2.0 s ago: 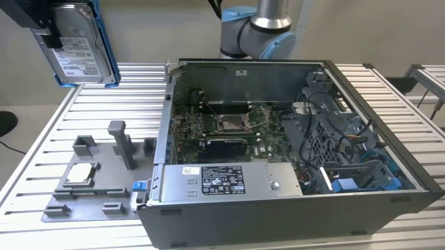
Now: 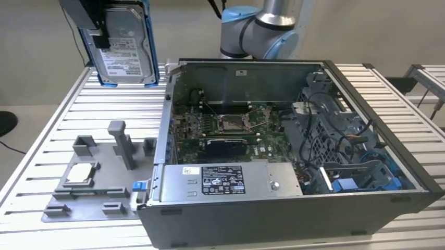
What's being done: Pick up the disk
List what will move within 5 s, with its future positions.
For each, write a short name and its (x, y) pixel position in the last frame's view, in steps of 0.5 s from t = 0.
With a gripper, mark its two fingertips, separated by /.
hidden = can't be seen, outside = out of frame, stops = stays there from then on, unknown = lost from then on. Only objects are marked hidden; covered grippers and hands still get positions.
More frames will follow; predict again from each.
hard disk in blue caddy: (120, 41) (131, 42) (142, 42) (154, 43) (164, 44) (175, 45) (186, 46) (191, 49) (197, 51) (202, 54) (209, 57)
gripper: (106, 43)/(106, 43) (118, 43)/(118, 43) (130, 43)/(130, 43) (143, 43)/(143, 43) (157, 43)/(157, 43) (167, 43)/(167, 43) (174, 45)/(174, 45) (178, 47)/(178, 47) (183, 50)/(183, 50) (189, 53)/(189, 53) (196, 56)/(196, 56)

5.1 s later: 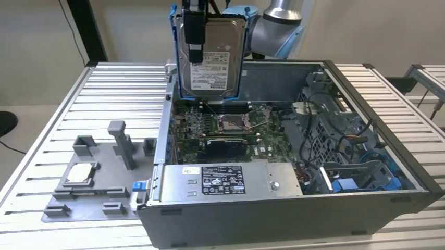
hard disk in blue caddy: (210, 58) (218, 61) (224, 65) (229, 68) (232, 72) (235, 76) (237, 82) (241, 87) (246, 90) (254, 92) (268, 93)
gripper: (197, 56)/(197, 56) (204, 59)/(204, 59) (210, 63)/(210, 63) (214, 67)/(214, 67) (217, 71)/(217, 71) (220, 77)/(220, 77) (222, 82)/(222, 82) (224, 87)/(224, 87) (229, 91)/(229, 91) (238, 93)/(238, 93) (252, 94)/(252, 94)

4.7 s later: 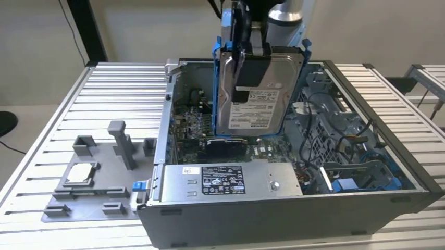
hard disk in blue caddy: (256, 92) (276, 94) (288, 96) (298, 99) (308, 102) (321, 104) (334, 106) (347, 109) (358, 111) (372, 114) (385, 117)
gripper: (244, 94)/(244, 94) (258, 95)/(258, 95) (270, 97)/(270, 97) (276, 101)/(276, 101) (286, 104)/(286, 104) (300, 106)/(300, 106) (315, 109)/(315, 109) (327, 111)/(327, 111) (339, 114)/(339, 114) (352, 117)/(352, 117) (365, 119)/(365, 119)

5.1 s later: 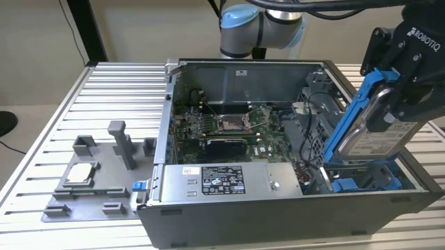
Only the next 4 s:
hard disk in blue caddy: (388, 117) (399, 119) (404, 122) (403, 125) (402, 126) (399, 126) (397, 126) (395, 128) (391, 132)
gripper: (368, 120)/(368, 120) (380, 122)/(380, 122) (387, 124)/(387, 124) (385, 127)/(385, 127) (384, 128)/(384, 128) (381, 128)/(381, 128) (379, 129)/(379, 129) (377, 131)/(377, 131) (374, 133)/(374, 133)

